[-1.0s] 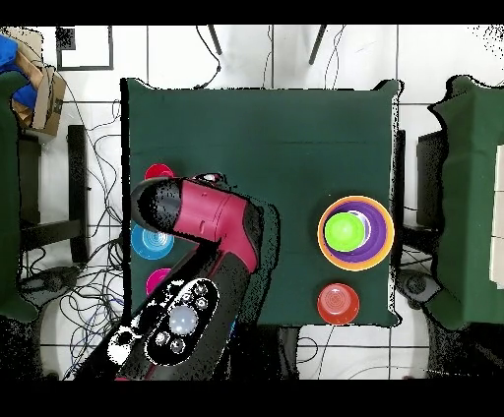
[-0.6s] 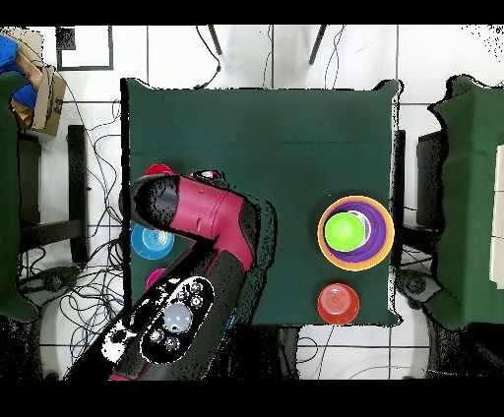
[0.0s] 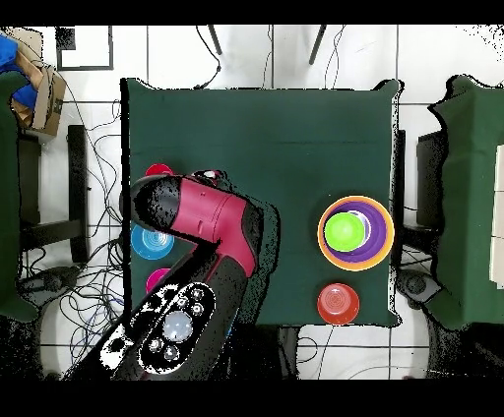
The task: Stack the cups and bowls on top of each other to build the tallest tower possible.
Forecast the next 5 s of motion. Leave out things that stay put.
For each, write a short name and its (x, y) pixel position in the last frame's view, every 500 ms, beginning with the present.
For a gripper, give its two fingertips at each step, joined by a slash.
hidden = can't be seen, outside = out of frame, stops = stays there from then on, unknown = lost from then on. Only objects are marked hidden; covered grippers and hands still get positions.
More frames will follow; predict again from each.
gripper: (228, 184)/(231, 201) (225, 183)/(230, 200) (215, 187)/(220, 205) (217, 203)/(221, 221) (229, 217)/(232, 235) (250, 219)/(251, 237) (261, 215)/(262, 233) (263, 216)/(264, 233) (277, 215)/(282, 232) (314, 215)/(324, 230) (308, 208)/(320, 222)

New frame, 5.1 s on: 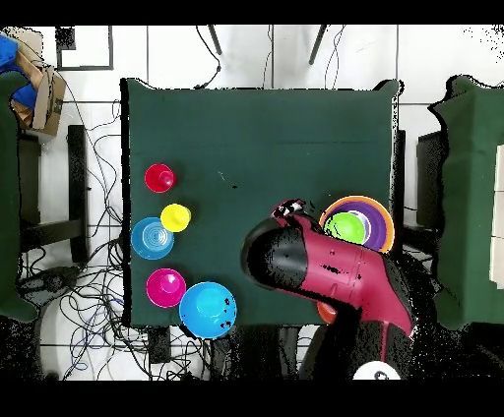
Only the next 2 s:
gripper: (301, 203)/(314, 217) (294, 198)/(309, 209) (282, 192)/(300, 197) (265, 183)/(283, 187) (269, 176)/(288, 179)

